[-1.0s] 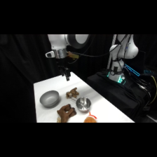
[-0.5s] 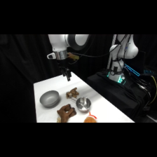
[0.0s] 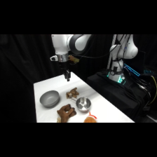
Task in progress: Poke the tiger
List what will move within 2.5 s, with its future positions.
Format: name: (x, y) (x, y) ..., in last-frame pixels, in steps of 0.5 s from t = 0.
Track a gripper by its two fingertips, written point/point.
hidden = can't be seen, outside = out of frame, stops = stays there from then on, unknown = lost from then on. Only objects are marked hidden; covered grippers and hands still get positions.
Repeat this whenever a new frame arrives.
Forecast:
black robot gripper: (68, 81)/(66, 79) (69, 84)/(68, 83) (72, 91)/(71, 90) (73, 93)/(73, 92) (73, 92)/(72, 91) (73, 89)/(72, 88)

